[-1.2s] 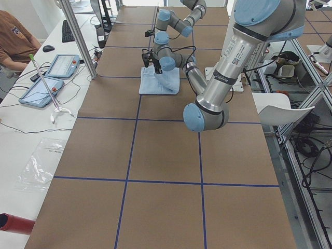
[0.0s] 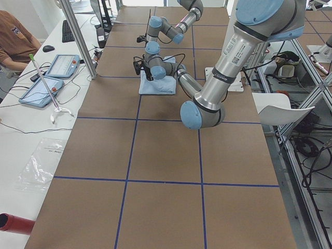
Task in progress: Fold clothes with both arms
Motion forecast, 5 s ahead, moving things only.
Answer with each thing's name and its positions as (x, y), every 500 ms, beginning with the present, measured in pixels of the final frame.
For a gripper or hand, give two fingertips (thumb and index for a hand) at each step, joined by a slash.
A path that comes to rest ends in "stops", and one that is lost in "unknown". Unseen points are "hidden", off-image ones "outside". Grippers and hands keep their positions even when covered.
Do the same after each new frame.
robot's left gripper: (148, 80)/(148, 80) (147, 81)/(146, 77) (143, 84)/(139, 73) (140, 92)/(139, 80) (128, 117)/(131, 105) (123, 148)/(129, 134) (127, 163)/(132, 146) (133, 174)/(137, 157) (141, 181)/(145, 164) (146, 182)/(151, 164) (146, 181)/(151, 163)
robot's right gripper: (147, 65)/(147, 65) (145, 67)/(147, 66) (143, 65)/(148, 62) (139, 49)/(142, 45) (141, 31)/(142, 25) (152, 15)/(150, 10) (160, 7)/(158, 3) (166, 6)/(165, 2) (167, 6)/(166, 2) (168, 6)/(168, 2) (169, 4)/(170, 0)

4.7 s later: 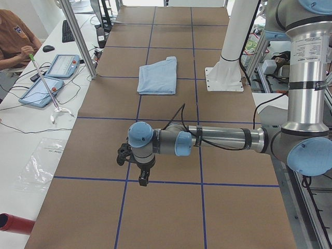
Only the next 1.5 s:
human hand: (32, 49)/(33, 52) (32, 53)/(34, 56) (32, 56)/(35, 61) (32, 59)/(35, 64)

